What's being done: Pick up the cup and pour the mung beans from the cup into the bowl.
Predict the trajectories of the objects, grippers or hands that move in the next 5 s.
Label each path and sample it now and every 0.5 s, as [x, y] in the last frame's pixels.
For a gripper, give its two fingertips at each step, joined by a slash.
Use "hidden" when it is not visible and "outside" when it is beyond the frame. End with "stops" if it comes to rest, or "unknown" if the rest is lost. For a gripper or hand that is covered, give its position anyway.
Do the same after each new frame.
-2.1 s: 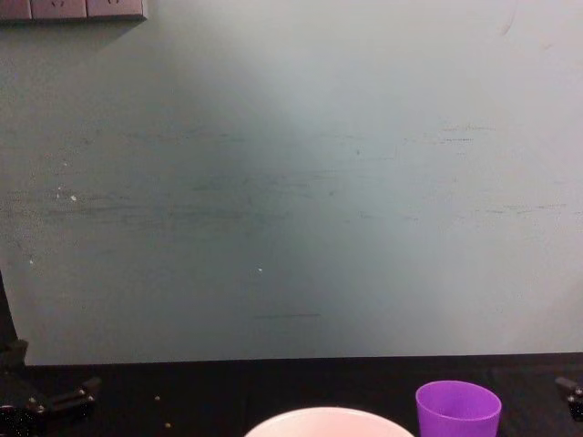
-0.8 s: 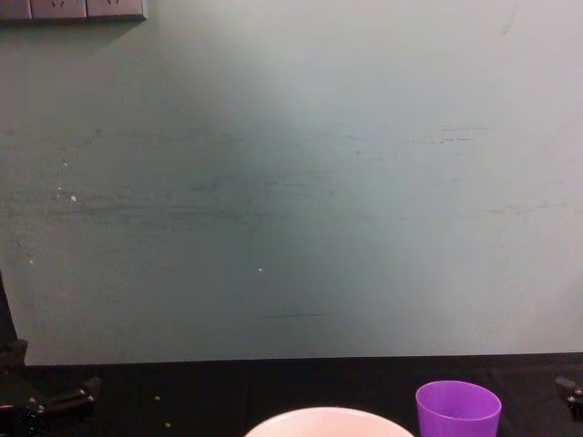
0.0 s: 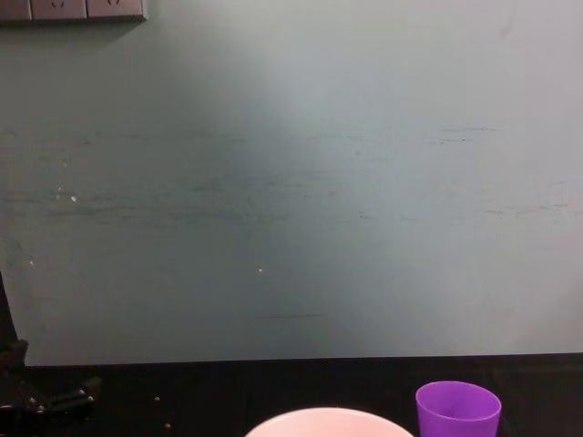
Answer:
purple plastic cup: [455, 433] [455, 433] [455, 433] [453, 432] [453, 432] [454, 426] [459, 400] [465, 374] [473, 341] [490, 279] [507, 218]
right gripper: outside [474, 435]/[522, 422] [432, 432]/[481, 397] [419, 423]/[468, 393] [409, 422]/[461, 395] [407, 415]/[461, 390] [413, 383]/[467, 363] [419, 351]/[473, 336] [427, 313]/[482, 303] [442, 249]/[499, 242] [457, 185]/[516, 180]

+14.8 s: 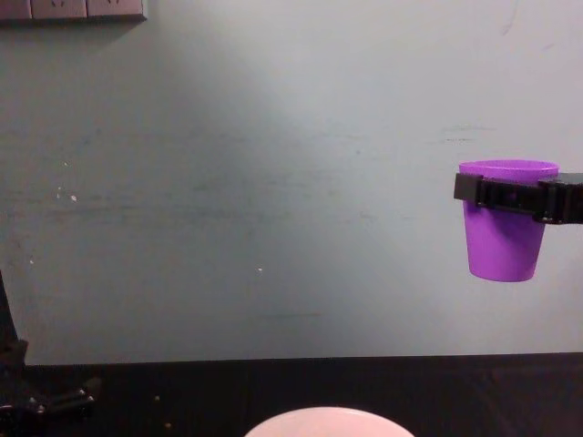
purple plastic cup: [507, 218] [507, 218] [466, 221] [413, 284] [404, 300] [406, 321] [407, 339] [406, 349] [402, 350] [397, 349] [396, 350]
mung beans: hidden hidden hidden hidden hidden hidden [421, 351] [416, 361] [402, 370] [389, 380] [383, 390]
right gripper: [457, 186]/[516, 181] [457, 186]/[516, 181] [420, 194]/[467, 186] [366, 276]/[402, 244] [363, 323]/[393, 259] [371, 354]/[385, 278] [377, 381]/[378, 299] [380, 393]/[371, 312] [379, 396]/[363, 315] [377, 395]/[355, 317] [376, 396]/[351, 321]

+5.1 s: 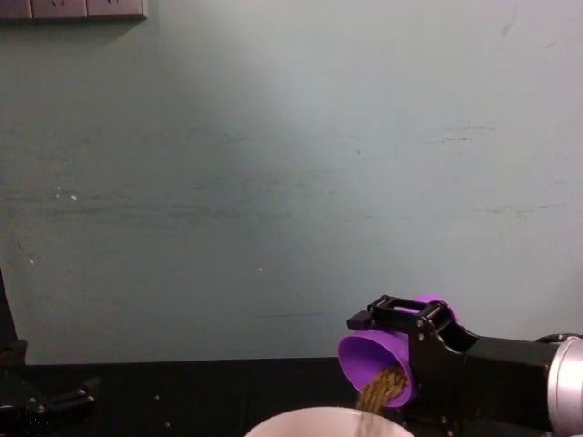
purple plastic cup: [396, 351] [396, 351] [393, 334] [407, 312] [422, 289] [459, 332] [471, 380] [469, 412] [462, 422] stops
mung beans: [382, 391] [376, 407] hidden hidden hidden hidden hidden hidden hidden hidden hidden
right gripper: [376, 396]/[351, 322] [377, 396]/[347, 328] [376, 381]/[341, 320] [380, 352]/[371, 282] [383, 323]/[400, 244] [416, 334]/[458, 283] [431, 368]/[480, 338] [432, 395]/[483, 374] [424, 407]/[474, 384] [422, 406]/[472, 380] [427, 381]/[474, 351]

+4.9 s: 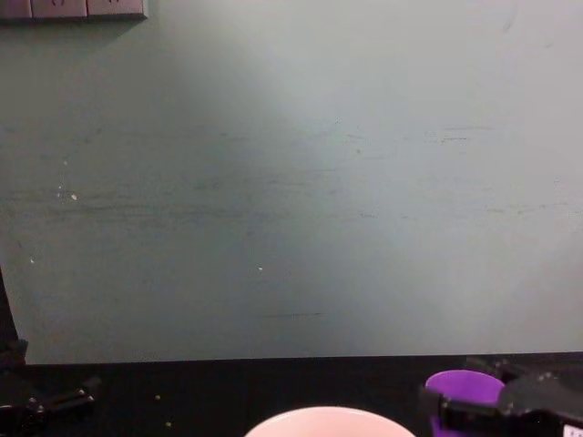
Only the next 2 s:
right gripper: [422, 399]/[467, 368] [456, 317]/[511, 296] [515, 282]/[580, 271] [523, 283]/[581, 272] [532, 283]/[581, 273]

